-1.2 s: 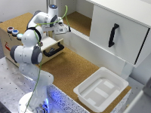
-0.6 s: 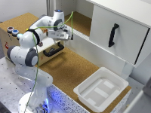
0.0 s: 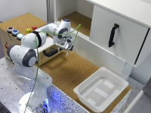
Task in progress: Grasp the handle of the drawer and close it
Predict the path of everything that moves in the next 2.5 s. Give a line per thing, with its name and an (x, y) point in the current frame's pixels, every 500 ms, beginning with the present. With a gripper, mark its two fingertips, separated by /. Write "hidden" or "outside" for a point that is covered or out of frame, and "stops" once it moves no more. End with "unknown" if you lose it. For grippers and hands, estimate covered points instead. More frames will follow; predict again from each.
wooden drawer with black handle: (48, 49) (48, 49) (48, 49) (47, 48) (45, 47) (42, 45)
gripper: (65, 53)/(63, 48) (65, 55)/(63, 49) (63, 52)/(63, 50) (60, 49)/(60, 49) (58, 48)/(57, 48) (53, 46)/(53, 46)

